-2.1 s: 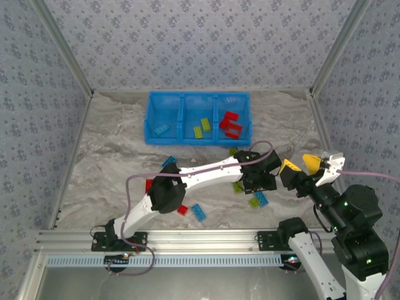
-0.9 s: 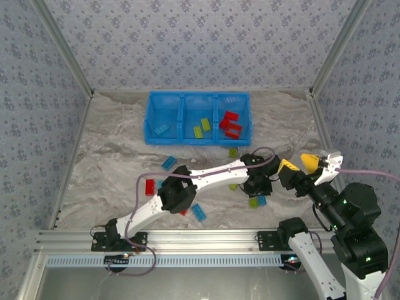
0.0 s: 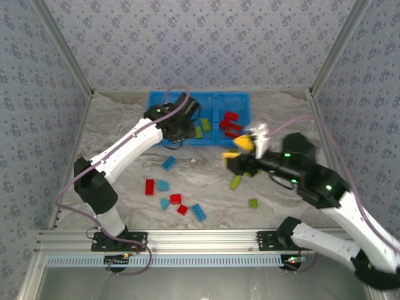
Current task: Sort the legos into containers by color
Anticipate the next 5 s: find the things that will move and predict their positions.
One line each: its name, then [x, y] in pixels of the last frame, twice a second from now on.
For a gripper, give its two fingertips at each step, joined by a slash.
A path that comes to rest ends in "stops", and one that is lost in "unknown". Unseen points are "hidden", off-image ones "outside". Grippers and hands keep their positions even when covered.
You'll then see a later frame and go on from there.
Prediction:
robot's left gripper: [182, 136]/[188, 133] [155, 119]/[161, 117] [161, 108]/[167, 107] [161, 112]/[171, 109] [137, 101]/[148, 96] [95, 153]/[108, 146] [115, 180]/[125, 178] [112, 181]/[123, 179] [110, 182]/[121, 180] [113, 192]/[123, 191] [123, 182]/[131, 178]
robot's right gripper: [223, 154]/[235, 142] [152, 152]/[165, 137] [142, 138]/[159, 125] [144, 134]/[161, 124] [147, 142]/[163, 135] [144, 178]/[159, 175] [136, 194]/[150, 195] [144, 192]/[157, 193] [145, 189]/[152, 189] [143, 167]/[150, 167] [190, 142]/[198, 142]

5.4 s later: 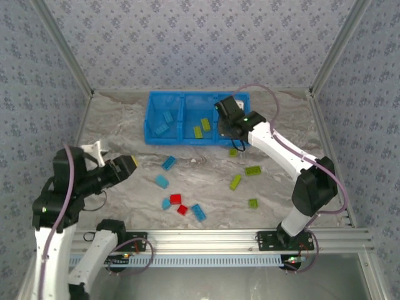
long lime green brick: [236, 182] [236, 182] [236, 182] [236, 182] [236, 182] [236, 182] [236, 182] [236, 182] [235, 182] [220, 161] hidden
robot's left gripper: [129, 166]/[137, 161] [206, 143]/[219, 146] [232, 147]/[246, 152] [233, 149]/[246, 154] [231, 152]/[244, 157] [223, 158]/[236, 161] [228, 169]/[240, 173] [231, 173]/[243, 177] [232, 178]/[238, 180] [220, 164]/[224, 164] [199, 116]/[203, 116]
robot's right gripper: [224, 127]/[231, 128] [232, 119]/[238, 121] [235, 116]/[241, 117] [238, 118]/[244, 119] [233, 118]/[244, 120] [235, 95]/[247, 99] [270, 124]/[284, 128] [265, 168]/[279, 165] [259, 174]/[272, 170] [244, 171]/[256, 165] [194, 165]/[207, 151]

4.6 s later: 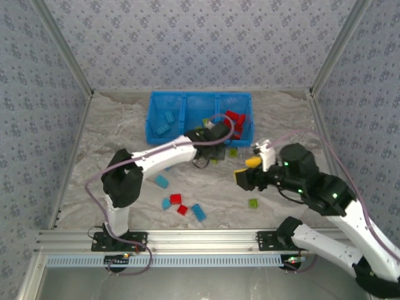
long lime green brick: [216, 156] hidden hidden hidden [194, 118] stops
red square brick: [176, 199] [176, 199] [176, 199] [176, 199] [176, 199] [176, 199] [178, 188] [183, 170] [187, 152] hidden hidden
robot's left gripper: [214, 152]/[218, 153] [199, 112]/[203, 112] [195, 114]/[198, 114] [193, 117]/[201, 116] [185, 96]/[195, 94] [154, 152]/[167, 150] [129, 183]/[140, 180] [136, 184]/[147, 181] [163, 170]/[175, 171] [219, 149]/[233, 153] [229, 148]/[243, 153]
robot's right gripper: [234, 172]/[246, 163] [189, 159]/[204, 146] [190, 141]/[206, 132] [191, 146]/[207, 137] [190, 164]/[203, 152] [177, 197]/[183, 182] [172, 203]/[177, 189] [175, 200]/[178, 192] [184, 157]/[189, 152] [225, 118]/[232, 117] [229, 117]/[236, 117]

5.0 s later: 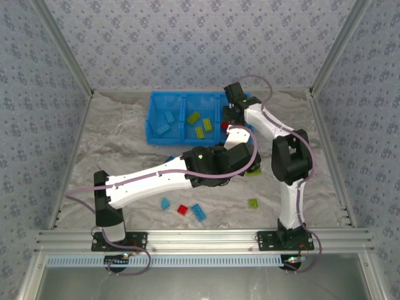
small red square brick: [182, 210] [182, 210] [182, 210] [182, 210] [182, 210] hidden hidden [173, 192] stops
long light blue brick: [199, 212] [199, 212] [199, 212] [199, 212] [199, 212] [198, 214] [194, 201] [190, 178] hidden hidden hidden
robot's left gripper: [229, 148]/[243, 153] [228, 147]/[242, 152] [230, 144]/[245, 149] [199, 177]/[214, 178] [192, 207]/[208, 202] [190, 218]/[205, 211] [198, 215]/[203, 213] [195, 183]/[199, 181] [152, 136]/[156, 134] [163, 122]/[166, 121] [167, 129]/[172, 128]
robot's right gripper: [229, 117]/[236, 117] [226, 112]/[232, 113] [222, 111]/[231, 113] [231, 97]/[246, 98] [237, 174]/[249, 163] [240, 187]/[252, 175] [239, 187]/[250, 176] [209, 203]/[217, 186] [152, 190]/[162, 172] [156, 150]/[170, 137] [155, 151]/[171, 139]

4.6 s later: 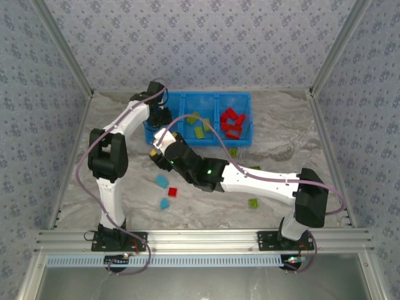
small red square brick: [173, 192] [173, 192] [173, 192] [173, 192] [173, 192] [173, 192] hidden hidden hidden hidden [225, 136]
robot's left gripper: [164, 124]/[168, 123] [168, 129]/[173, 128] [164, 128]/[174, 125] [149, 132]/[163, 128] [142, 166]/[156, 163] [129, 190]/[141, 186] [131, 190]/[143, 187] [153, 173]/[165, 171] [213, 156]/[228, 159] stops
robot's right gripper: [155, 150]/[170, 138] [155, 151]/[171, 140] [158, 158]/[173, 147] [166, 184]/[178, 172] [176, 199]/[183, 184] [174, 196]/[179, 184] [171, 195]/[174, 187] [191, 160]/[195, 155] [232, 135]/[238, 134] [225, 132]/[231, 132] [222, 131]/[232, 132]

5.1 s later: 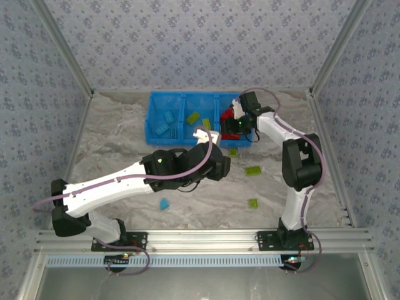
robot's left gripper: [210, 158]/[225, 161] [210, 159]/[225, 161] [172, 162]/[187, 161] [156, 165]/[172, 166] [160, 163]/[175, 166] [164, 161]/[170, 162] [157, 117]/[163, 116] [169, 109]/[174, 108] [167, 114]/[177, 111] [164, 108]/[177, 104] [190, 147]/[205, 150]
robot's right gripper: [223, 130]/[232, 130] [234, 117]/[244, 116] [219, 181]/[229, 168] [185, 210]/[194, 190] [178, 206]/[190, 187] [181, 196]/[194, 178] [153, 153]/[168, 136] [156, 134]/[172, 120] [157, 134]/[172, 121] [209, 132]/[227, 128] [252, 161]/[270, 170]

